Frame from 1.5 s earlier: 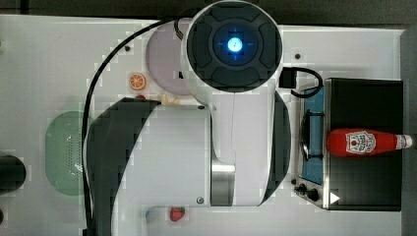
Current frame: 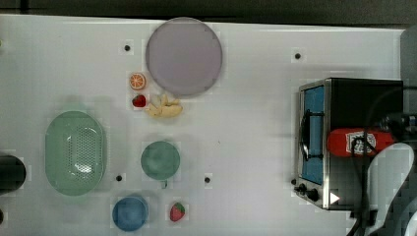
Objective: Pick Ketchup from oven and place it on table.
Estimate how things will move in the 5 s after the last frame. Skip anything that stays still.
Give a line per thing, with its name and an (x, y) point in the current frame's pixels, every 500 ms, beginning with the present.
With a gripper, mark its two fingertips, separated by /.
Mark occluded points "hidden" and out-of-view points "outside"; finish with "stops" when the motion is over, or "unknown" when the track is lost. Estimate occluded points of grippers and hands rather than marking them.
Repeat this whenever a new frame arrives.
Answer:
red ketchup bottle: (367, 142) (367, 142) hidden hidden hidden hidden (233, 85) (228, 111) (235, 129) (231, 127) (228, 128)
gripper: (392, 171)/(387, 130) (385, 164)/(385, 128) (346, 159)/(345, 128) (348, 153)/(348, 129) (375, 154)/(372, 128) (369, 111)/(360, 78) (241, 101)/(219, 75) (210, 130)/(191, 113) (226, 151)/(212, 136) (225, 140)/(210, 122) (226, 144)/(208, 124)

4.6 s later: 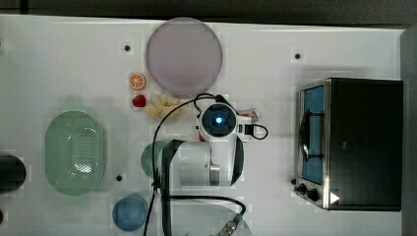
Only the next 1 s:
gripper: (226, 144)/(208, 124) (225, 143)/(206, 122) (231, 123)/(205, 93)

